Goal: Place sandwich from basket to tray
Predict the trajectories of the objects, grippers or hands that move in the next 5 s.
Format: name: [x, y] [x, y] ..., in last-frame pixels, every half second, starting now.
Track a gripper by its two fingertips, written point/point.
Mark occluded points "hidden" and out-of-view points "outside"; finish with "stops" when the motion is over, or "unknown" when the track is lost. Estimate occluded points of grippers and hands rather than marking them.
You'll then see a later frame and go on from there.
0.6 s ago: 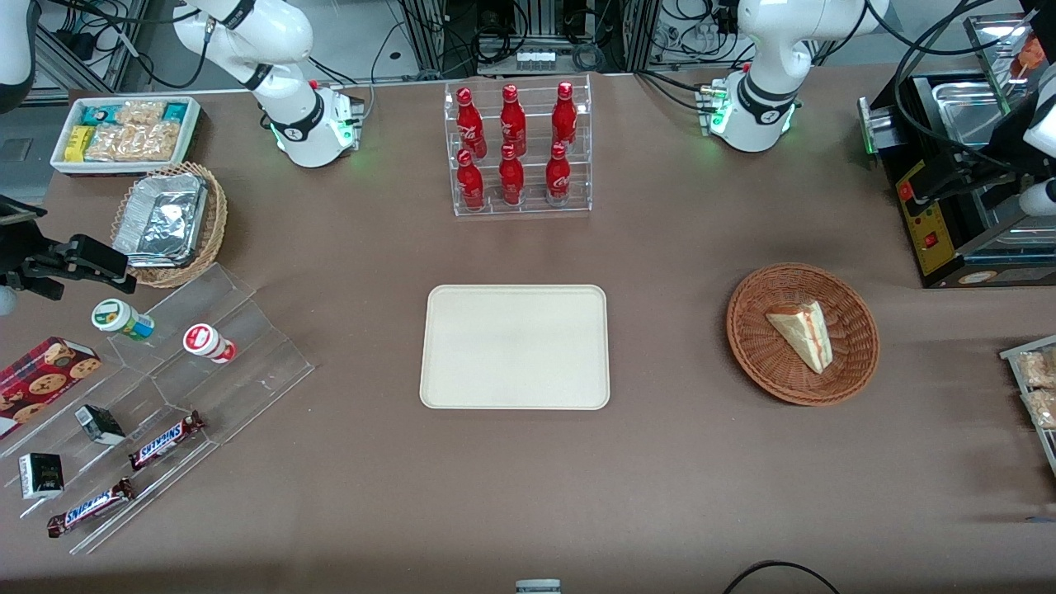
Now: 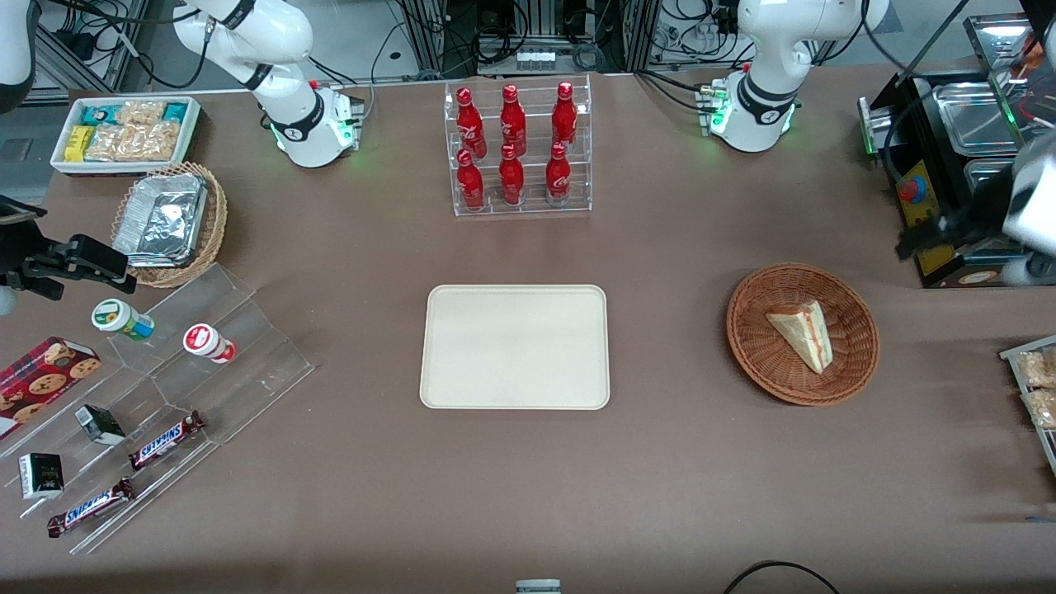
triangular sandwich: [804, 333] [804, 333] [804, 333] [804, 333] [804, 335] [805, 338] [825, 320] [800, 284] [714, 288] [624, 296] [572, 311]
gripper: [901, 253]/[963, 239] [864, 323]/[912, 296] [830, 345]/[864, 314] [808, 340]/[837, 311] [798, 335]/[824, 308] [803, 331]/[814, 319] [828, 313]/[834, 307] [803, 267]/[812, 261] [692, 230]/[701, 228] [599, 242]/[607, 241] [564, 283]/[572, 282]

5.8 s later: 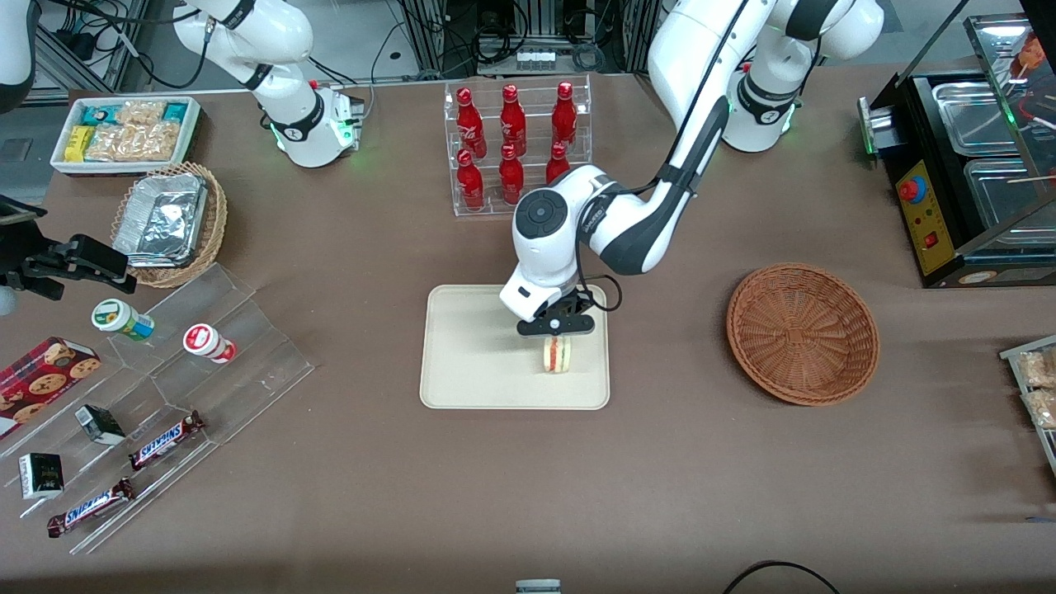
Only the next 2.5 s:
gripper: [556, 322]/[562, 321] [557, 330]/[564, 330] [541, 332]/[575, 326] [563, 263]/[619, 251] [656, 226]/[720, 209] [756, 247]/[822, 229]

